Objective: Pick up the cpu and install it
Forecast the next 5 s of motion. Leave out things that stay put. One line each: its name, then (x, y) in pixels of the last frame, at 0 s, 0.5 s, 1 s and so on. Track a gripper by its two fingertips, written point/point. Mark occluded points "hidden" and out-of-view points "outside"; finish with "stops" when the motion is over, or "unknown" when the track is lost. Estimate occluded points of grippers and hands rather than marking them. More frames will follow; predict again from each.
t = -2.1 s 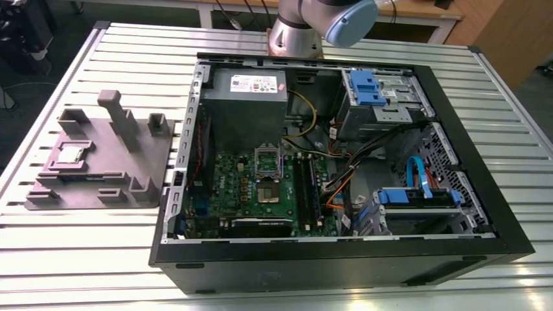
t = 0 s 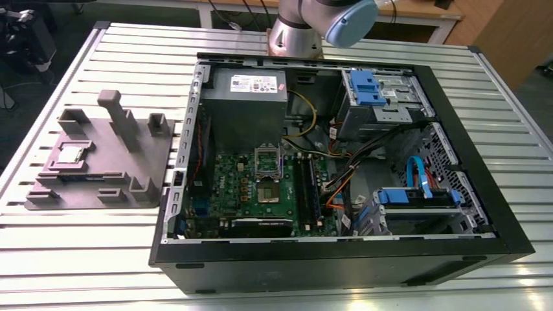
gripper: (48, 87)/(4, 86) (51, 90)/(7, 90) (53, 96)/(9, 95) (55, 102)/(11, 102) (57, 107)/(15, 107) (60, 112)/(18, 112) (63, 117)/(21, 117) (65, 121)/(24, 122) (67, 125)/(27, 125) stops

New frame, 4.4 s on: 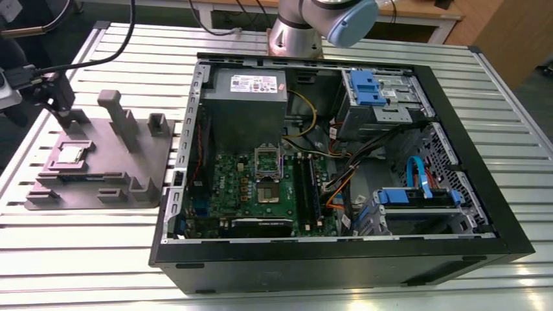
gripper: (69, 128)/(29, 128) (69, 128)/(29, 129) (70, 130)/(31, 130) (72, 133)/(34, 133) (73, 136)/(35, 137) (74, 139)/(37, 139) (76, 142)/(40, 142) (79, 146)/(43, 145) (81, 149)/(46, 148) (84, 152)/(49, 151) (86, 155)/(52, 154)

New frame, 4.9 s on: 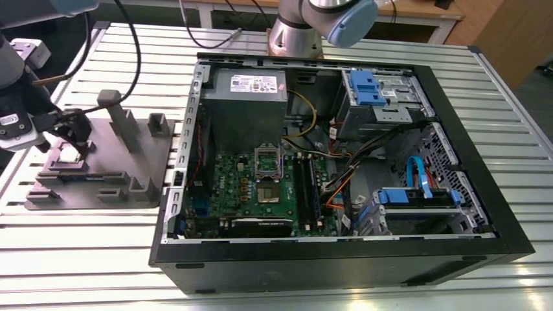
gripper: (86, 154)/(52, 153) (88, 157)/(54, 156) (88, 158)/(55, 157) (89, 158)/(55, 157) (89, 159)/(56, 158) (91, 160)/(58, 159) stops

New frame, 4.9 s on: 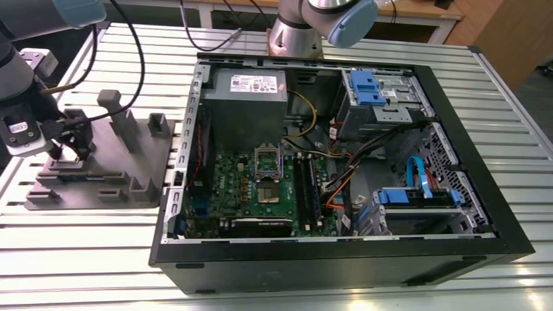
square silver CPU: (70, 154) (70, 154) (70, 154) (69, 154) (69, 154) (69, 154) (67, 151) (64, 149) (60, 144) (54, 137) (48, 131)
gripper: (88, 160)/(62, 159) (87, 160)/(62, 159) (87, 159)/(62, 159) (86, 159)/(60, 158) (87, 159)/(62, 159) (85, 159)/(64, 159) (84, 158)/(63, 158) (82, 156)/(61, 155) (79, 152)/(58, 151) (76, 148)/(54, 147) (69, 141)/(47, 140)

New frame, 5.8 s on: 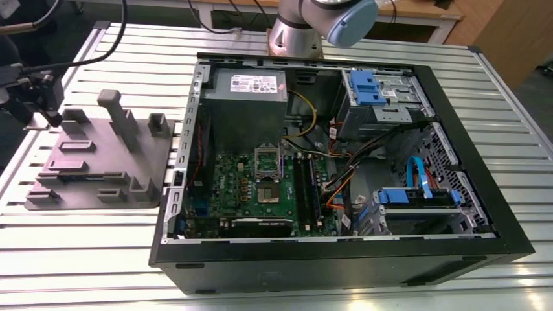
square silver CPU: (38, 120) (36, 118) (35, 117) (33, 115) (32, 114) (29, 111) (24, 106) (17, 98) (9, 90) (4, 82) (1, 77)
gripper: (58, 127)/(34, 126) (57, 126)/(32, 125) (56, 124)/(31, 124) (53, 121)/(28, 120) (53, 121)/(28, 120) (52, 119)/(27, 119) (46, 112)/(20, 111) (40, 105)/(13, 104) (34, 98)/(6, 97) (27, 91)/outside (22, 85)/outside

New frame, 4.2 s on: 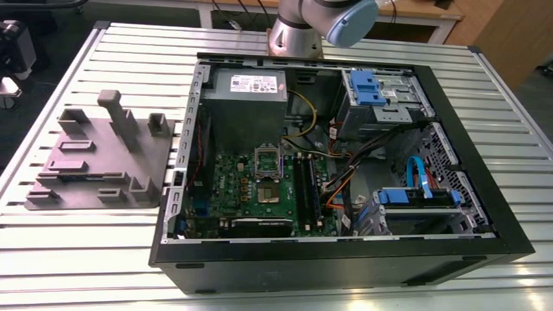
square silver CPU: (6, 86) (2, 80) (1, 76) (0, 75) (12, 76) (25, 77) (37, 79) (43, 78) (45, 75) (55, 74) (70, 74)
gripper: (31, 96)/(3, 94) (25, 88)/outside (21, 84)/outside (22, 83)/outside (33, 84)/(4, 83) (42, 84)/(13, 83) (59, 86)/(30, 85) (64, 85)/(36, 83) (66, 82)/(37, 80) (75, 82)/(47, 80) (92, 83)/(64, 82)

